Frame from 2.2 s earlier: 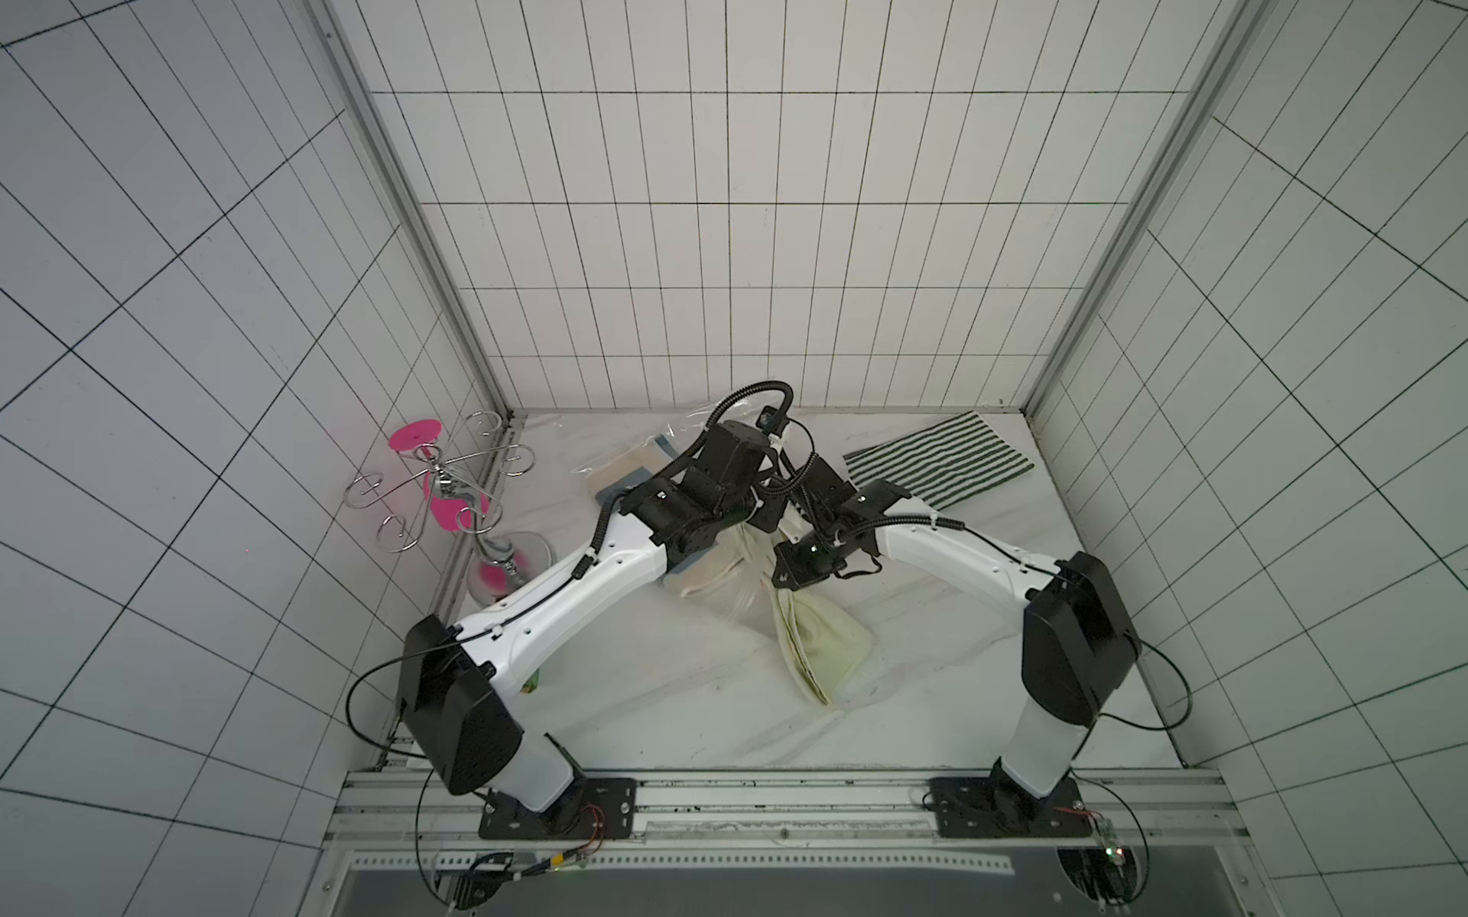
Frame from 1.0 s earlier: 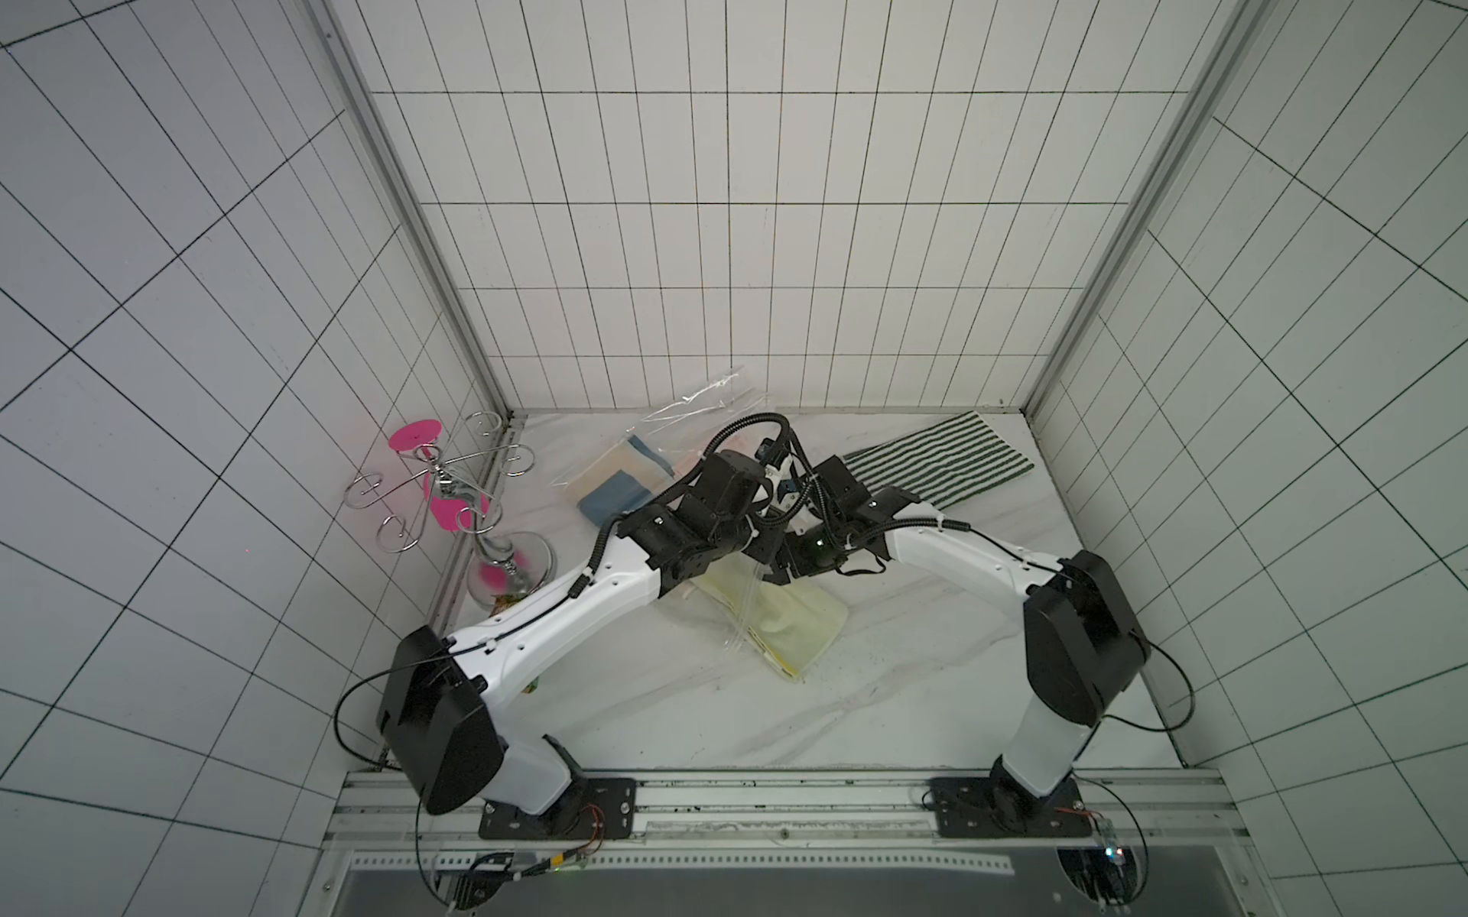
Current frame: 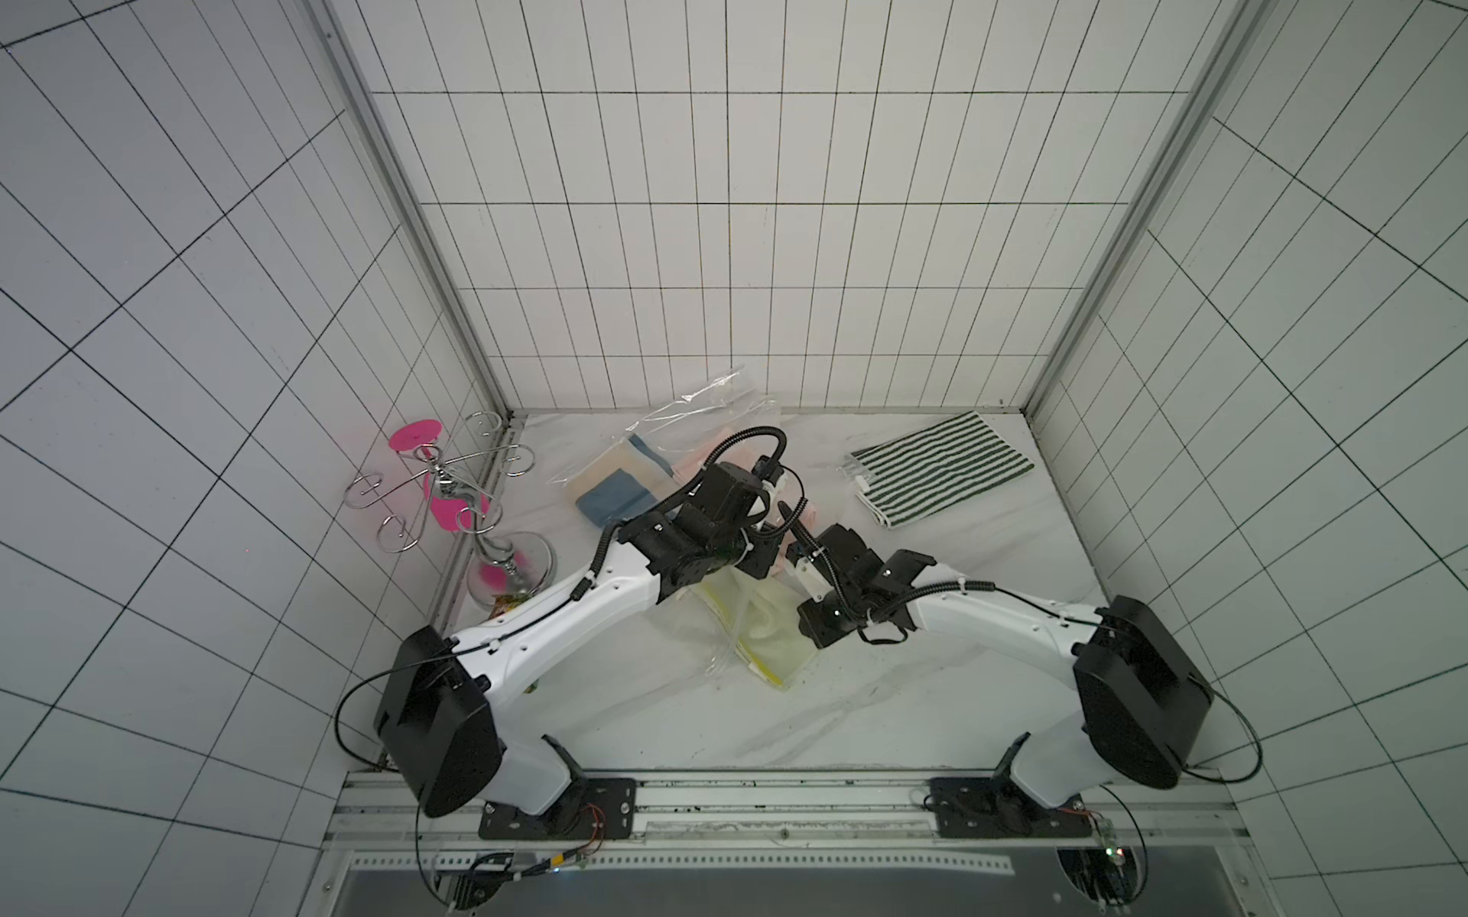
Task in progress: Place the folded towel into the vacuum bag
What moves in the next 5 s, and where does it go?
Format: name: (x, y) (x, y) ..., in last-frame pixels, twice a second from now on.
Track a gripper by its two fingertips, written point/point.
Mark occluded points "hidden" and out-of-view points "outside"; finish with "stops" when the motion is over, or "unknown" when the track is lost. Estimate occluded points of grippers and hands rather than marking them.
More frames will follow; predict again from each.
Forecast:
pale yellow towel: (755, 617) (739, 620) (728, 614) (730, 592) (732, 571) (729, 559) hidden hidden (710, 577) stops
clear plastic vacuum bag: (704, 500) (699, 497) (696, 495) (695, 495) (695, 496) (695, 502) (697, 519) (694, 522) (691, 522) stops
pink towel: (757, 502) (756, 505) (751, 505) (748, 504) (746, 504) (743, 507) (743, 519) (741, 525) (741, 527) stops
blue and beige towel: (628, 493) (626, 492) (621, 489) (619, 488) (617, 487) (616, 489) (619, 503) (616, 506) (611, 506) stops
robot's left gripper: (773, 537)/(774, 538) (755, 541)/(755, 542) (742, 533)/(742, 533) (742, 532)/(743, 532) (760, 545)/(760, 545) (764, 526)/(765, 526) (789, 549)/(789, 549) (782, 540)/(783, 540) (768, 541)/(768, 541) (774, 550)/(775, 550) (786, 564)/(786, 564)
robot's right gripper: (802, 630)/(810, 626) (770, 665)/(792, 639) (748, 699)/(776, 654) (772, 646)/(775, 643) (773, 593)/(776, 590) (748, 559)/(751, 558) (719, 569)/(723, 568) (700, 577)/(703, 575) (708, 592)/(711, 590) (690, 574)/(693, 573) (697, 589)/(699, 587)

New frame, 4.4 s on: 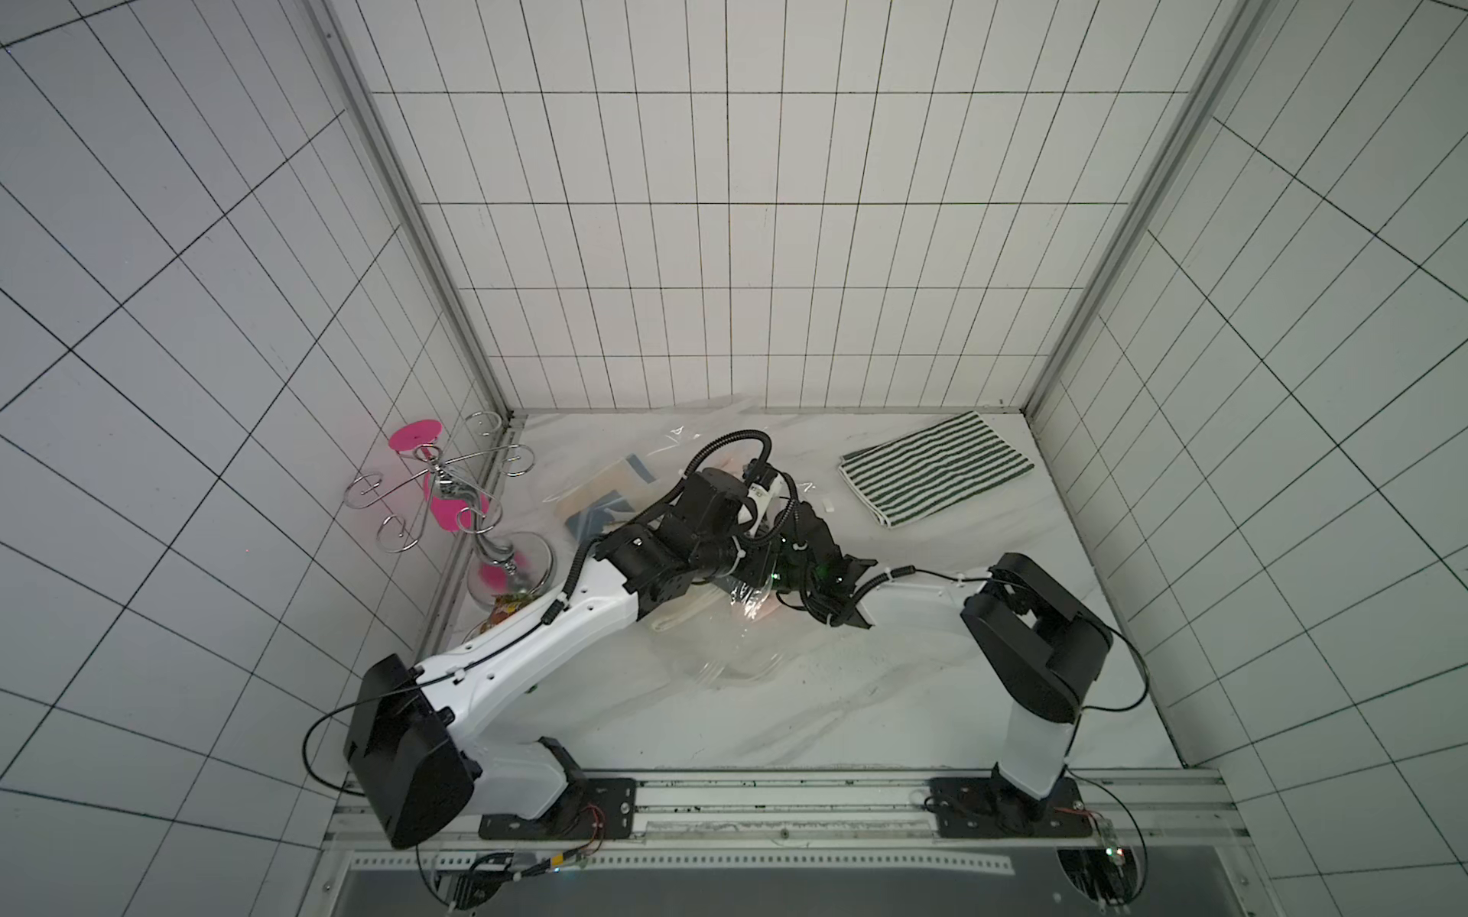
robot's left gripper: (782, 547)/(783, 547) (782, 565)/(783, 566) (779, 568)/(779, 568) (788, 556)/(788, 556) (781, 566)/(782, 567) (786, 559)/(786, 560) (772, 556)/(772, 556) (765, 545)/(765, 545) (782, 505)/(783, 505) stops
robot's right gripper: (696, 571)/(698, 569) (699, 594)/(701, 593) (684, 603)/(703, 594) (723, 590)/(742, 584) (710, 589)/(730, 582) (737, 572)/(753, 566) (694, 581)/(700, 577) (719, 594)/(738, 591) (775, 565)/(776, 565) (712, 588)/(713, 588) (708, 592)/(730, 589)

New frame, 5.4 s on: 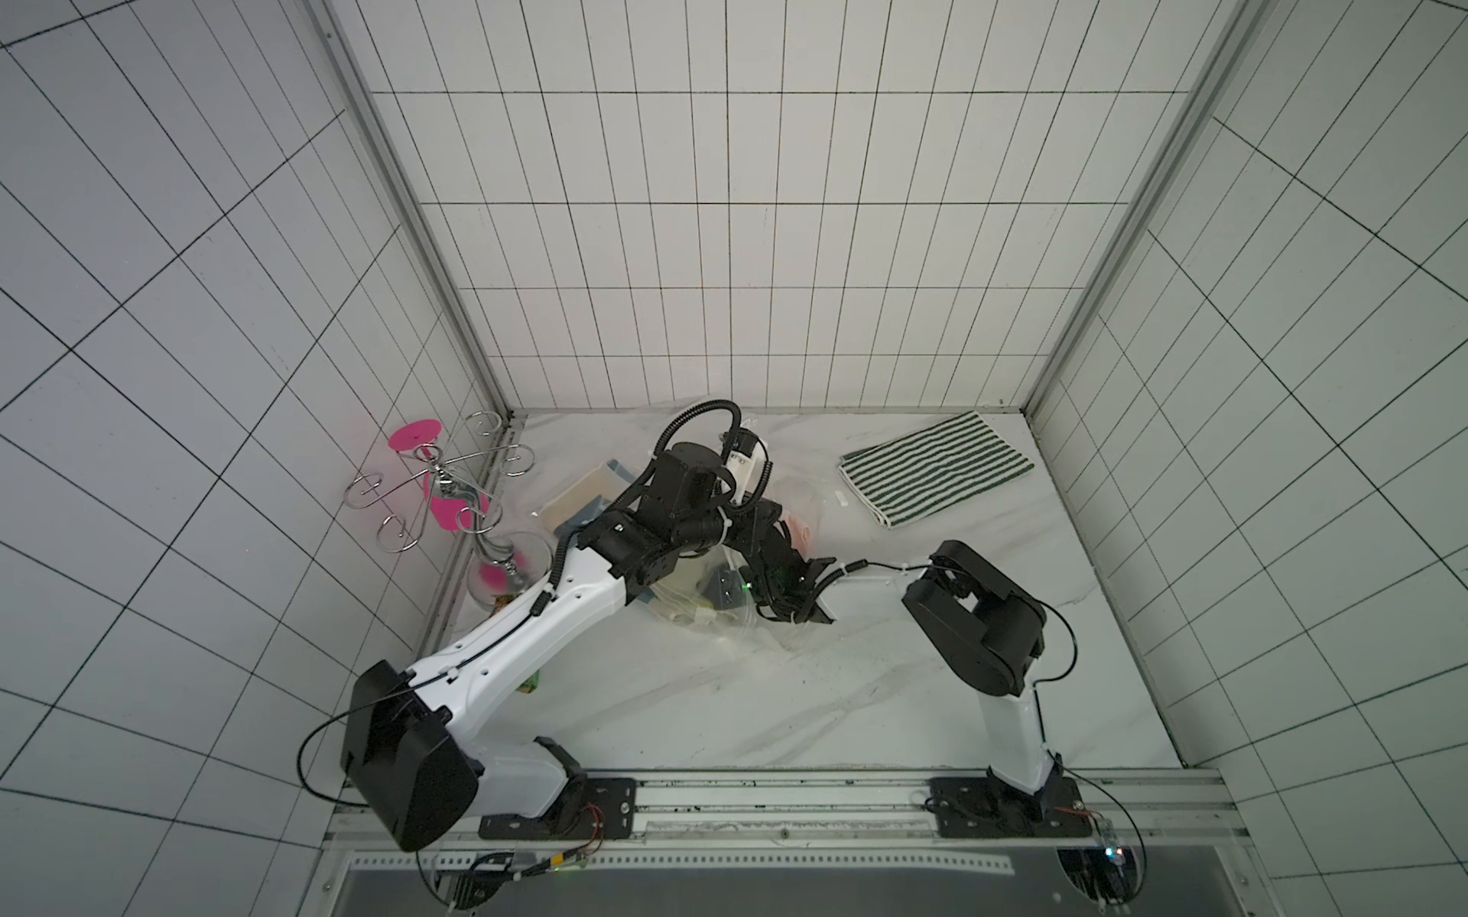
green and white striped towel: (936, 465) (936, 465) (936, 465) (936, 465) (936, 465) (936, 465) (936, 465) (936, 465) (929, 468) (944, 499) (960, 531)
clear plastic vacuum bag: (693, 532) (697, 533) (711, 548) (725, 548) (726, 545) (733, 546) (738, 538) stops
blue and beige towel: (606, 525) (607, 525) (617, 543) (622, 550) (628, 540) (631, 528) (645, 510) (654, 502) stops
robot's left gripper: (781, 511)/(781, 512) (795, 520)/(796, 521) (775, 564)/(785, 570) (688, 552)/(726, 553) (695, 580)/(729, 571) (664, 641)/(698, 627) (662, 585)/(693, 568) (720, 521)/(756, 517) (711, 580)/(740, 569) (693, 591)/(723, 580) (739, 565)/(773, 566)
robot's right gripper: (697, 589)/(701, 589) (674, 589)/(675, 589) (712, 617)/(731, 618) (760, 616)/(775, 628) (861, 601)/(883, 614) (872, 520)/(901, 531) (787, 559)/(808, 568) (867, 499)/(892, 512) (886, 490)/(896, 497) (963, 579)/(982, 594) (1010, 537)/(1047, 567)

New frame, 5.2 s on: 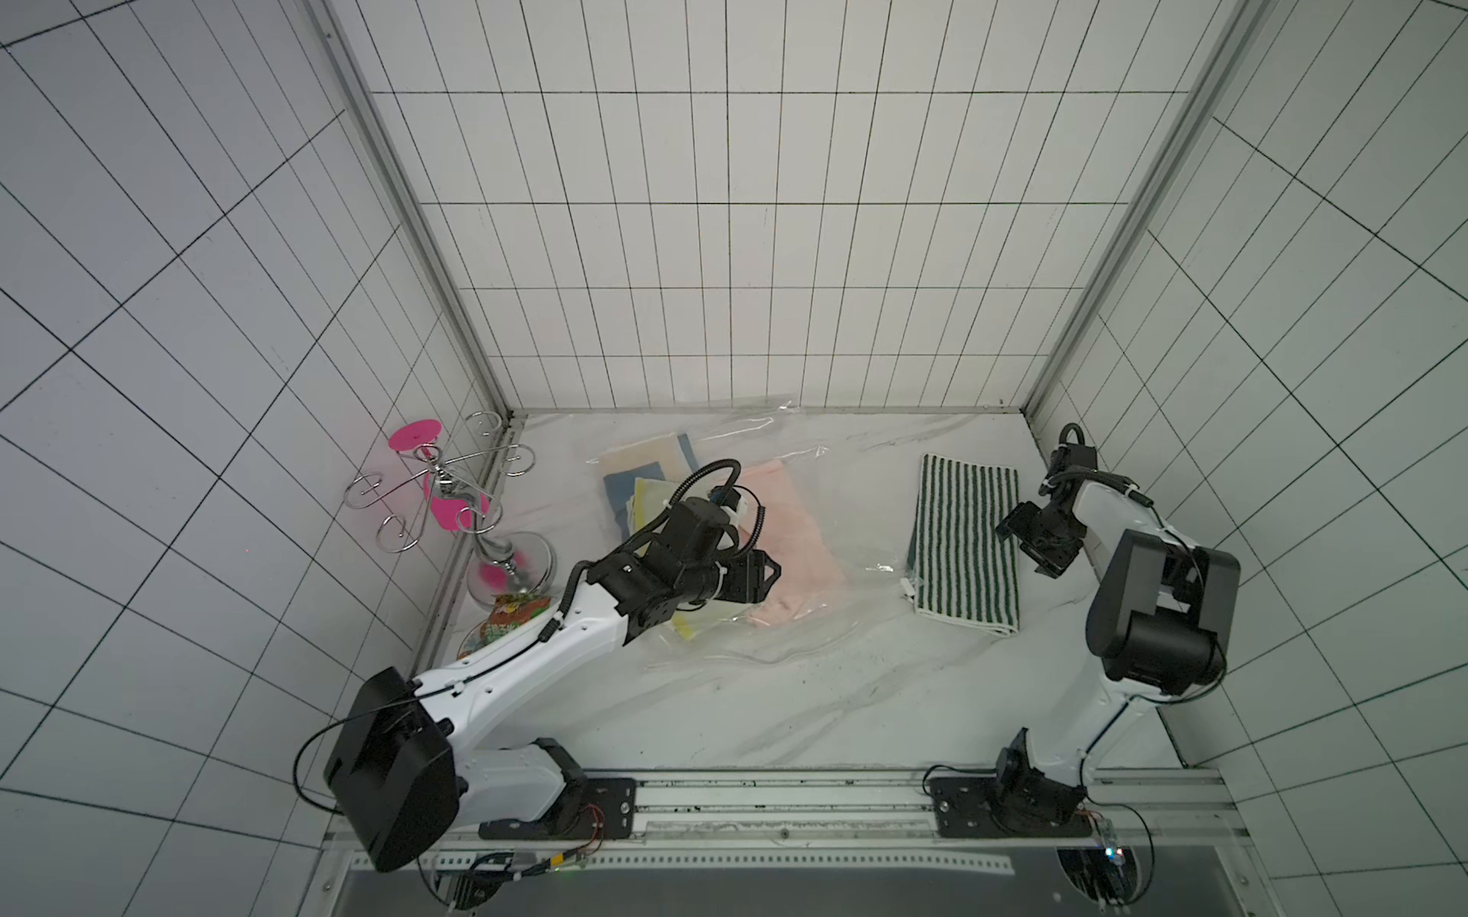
green and white striped towel: (966, 543) (966, 543) (995, 552) (947, 546) (964, 566) (980, 586) (982, 591) (974, 588) (971, 588) stops
robot's left gripper: (745, 568)/(778, 571) (739, 564)/(773, 567) (733, 560)/(767, 562) (728, 560)/(762, 561) (736, 558)/(771, 561) (844, 588)/(873, 596) (938, 604)/(962, 608) (936, 632)/(954, 635) (940, 632)/(955, 634) (925, 640)/(940, 643) (924, 641)/(939, 645)
robot's right gripper: (1006, 542)/(1039, 569) (1004, 555)/(1016, 565) (1034, 543)/(1035, 543) (980, 529)/(981, 529) (1019, 557)/(1020, 557) (1023, 582)/(1025, 583) (1016, 579)/(1017, 579) (1001, 576)/(1002, 577) (965, 574)/(966, 575) (986, 544)/(1027, 582) (998, 564)/(1002, 567)

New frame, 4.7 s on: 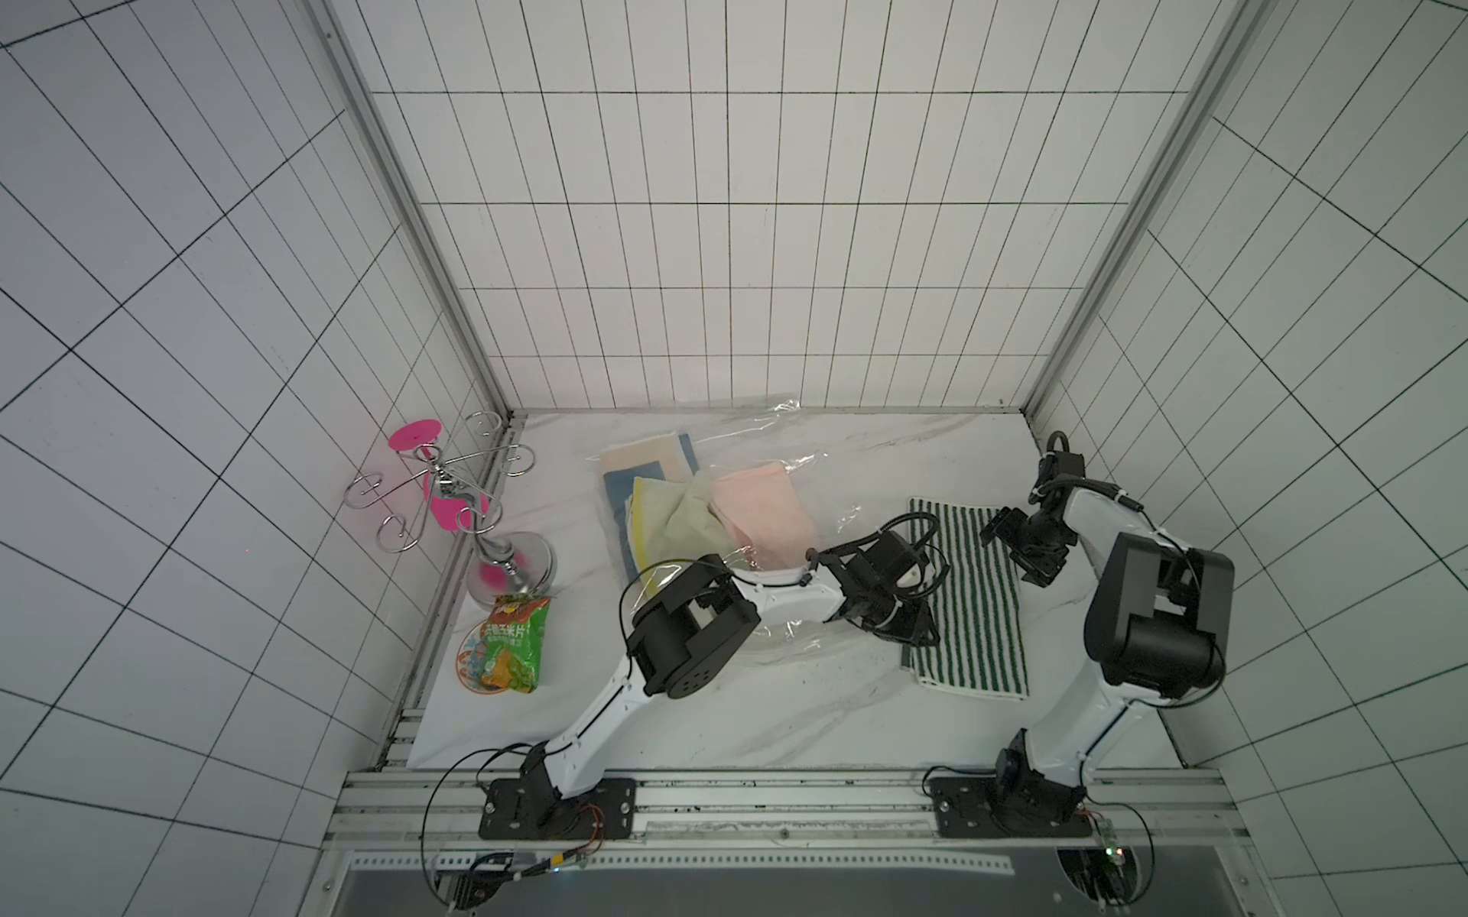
green and white striped towel: (966, 598) (968, 598) (957, 596) (957, 596) (953, 596) (938, 592) (922, 589) (916, 589) (919, 584) (924, 576) (920, 569)
robot's left gripper: (924, 641)/(939, 644) (924, 641)/(939, 645) (919, 644)/(934, 647) (929, 626)/(945, 630) (922, 634)/(937, 637) (922, 637)/(937, 640) (900, 629)/(914, 630) (897, 605)/(912, 606) (862, 539)/(881, 540) (815, 567)/(835, 569) (754, 565)/(782, 567)
robot's right gripper: (987, 545)/(1024, 577) (999, 548)/(1002, 549) (966, 544)/(993, 552) (1003, 590)/(1037, 620) (1003, 631)/(1007, 636) (976, 600)/(977, 600) (918, 622)/(918, 622) (917, 629)/(918, 630) (904, 628)/(925, 640) (900, 577)/(936, 590) (887, 580)/(927, 588)

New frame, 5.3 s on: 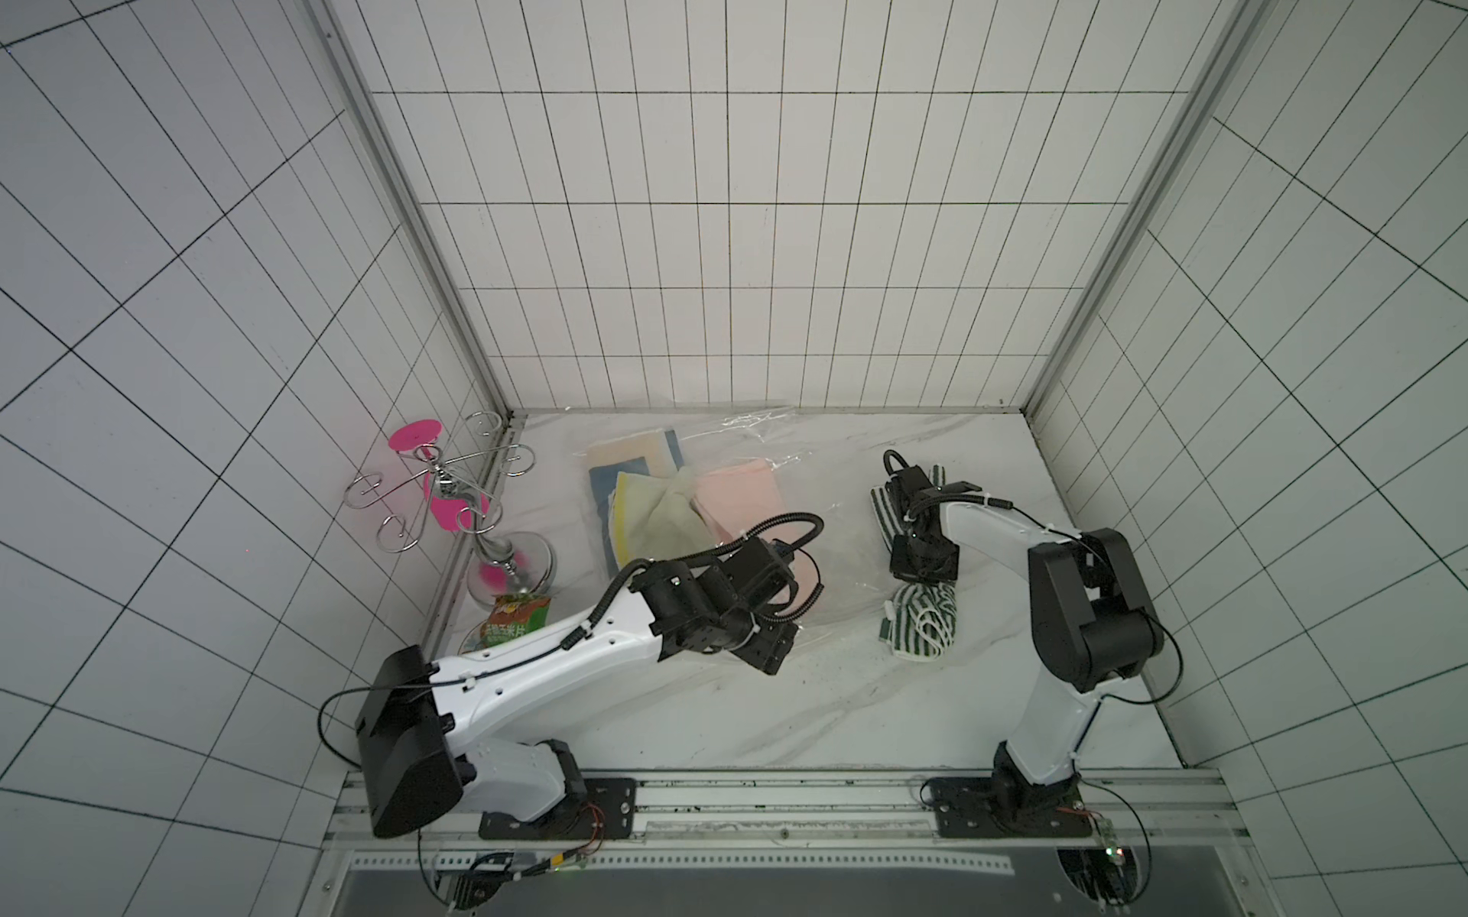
pale yellow towel: (663, 541) (667, 550) (667, 546) (677, 555) (686, 559) (690, 559) (693, 557) (706, 559) stops
green and white striped towel: (917, 566) (911, 559) (920, 548) (938, 536) (929, 559) (911, 582) (812, 594) (827, 622) (837, 561) (826, 575) (805, 546)
pink towel: (755, 539) (755, 539) (755, 536) (771, 546) (775, 548) (775, 546) (775, 541) (788, 543) stops
robot's left gripper: (746, 622)/(788, 646) (744, 627)/(774, 670) (757, 580)/(757, 581) (753, 516)/(754, 516) (749, 504)/(750, 505) (759, 493)/(760, 493) (765, 481)/(766, 481) (780, 516)/(780, 516) (793, 533)/(793, 533) (800, 525)/(800, 526) (801, 515)/(801, 516)
robot's right gripper: (915, 582)/(921, 583) (915, 568)/(920, 569) (933, 552)/(938, 554) (946, 541)/(952, 543) (937, 566)/(944, 567) (912, 578)/(917, 578) (822, 589)/(827, 589) (846, 603)/(851, 603) (846, 519)/(850, 521) (818, 559)/(823, 559) (798, 522)/(802, 522)

